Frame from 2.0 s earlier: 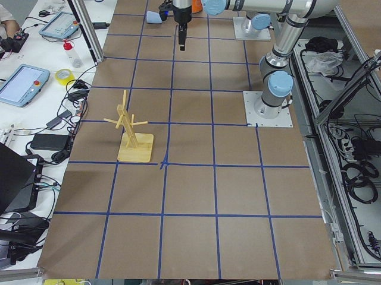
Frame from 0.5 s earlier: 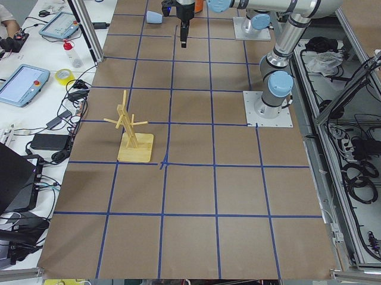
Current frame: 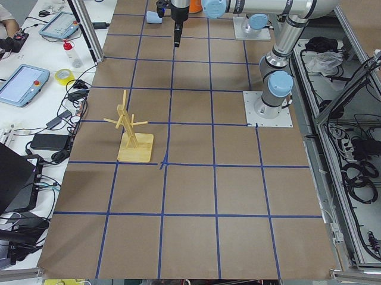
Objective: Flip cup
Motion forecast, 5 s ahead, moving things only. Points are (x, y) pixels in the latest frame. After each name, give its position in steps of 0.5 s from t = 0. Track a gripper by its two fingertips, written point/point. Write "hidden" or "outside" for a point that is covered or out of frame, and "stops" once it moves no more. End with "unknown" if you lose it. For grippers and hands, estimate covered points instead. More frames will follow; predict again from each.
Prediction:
light blue cup: (154, 18) (154, 18) (154, 18) (154, 18) (154, 18) (152, 19) (150, 22) (148, 26) (150, 41) (152, 56) (156, 61)
robot's right gripper: outside (166, 3)/outside (157, 11)/(162, 4) (155, 19)/(159, 12) (155, 25)/(158, 17) (152, 23)/(155, 17) (148, 23)/(150, 16) (150, 39)/(146, 31) (157, 53)/(148, 46) (159, 63)/(148, 59) (163, 67)/(152, 65)

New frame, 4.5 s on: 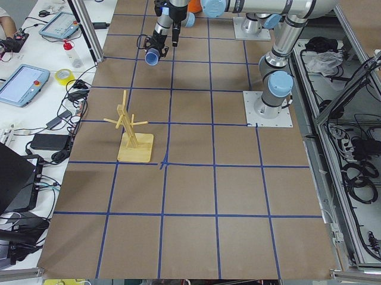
light blue cup: (152, 56) (156, 61) (160, 65) (162, 68) (162, 69) (162, 69) (162, 69) hidden hidden hidden hidden
robot's left gripper: (175, 47)/(176, 35) (174, 48)/(176, 36) (175, 49)/(176, 37) (175, 50)/(176, 37) (174, 49)/(175, 37) (170, 54)/(171, 40) (162, 65)/(162, 51) (158, 72)/(158, 57) (161, 74)/(160, 60) (162, 67)/(161, 60) (156, 54)/(156, 53)
robot's right gripper: (159, 63)/(148, 59) (163, 67)/(152, 65) (167, 69)/(156, 68) (168, 70)/(157, 69) (169, 68)/(156, 66) (164, 50)/(151, 45) (157, 37)/(149, 29) (167, 24)/(164, 17) (170, 3)/outside outside outside

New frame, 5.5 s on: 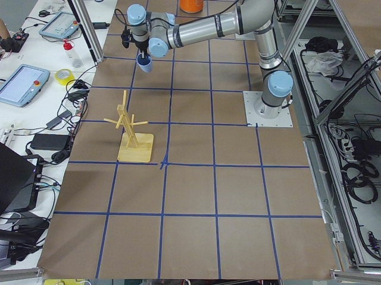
light blue cup: (145, 64) (141, 78) (137, 92) (140, 95) stops
robot's left gripper: (145, 59)/(145, 59) (138, 72)/(138, 72) (140, 86)/(140, 86) (144, 91)/(144, 91) (144, 91)/(145, 91) (144, 91)/(147, 85) (150, 75)/(156, 64) (169, 52)/(174, 42) (174, 38)/(177, 28) (172, 34)/(175, 24) (172, 36)/(173, 25)

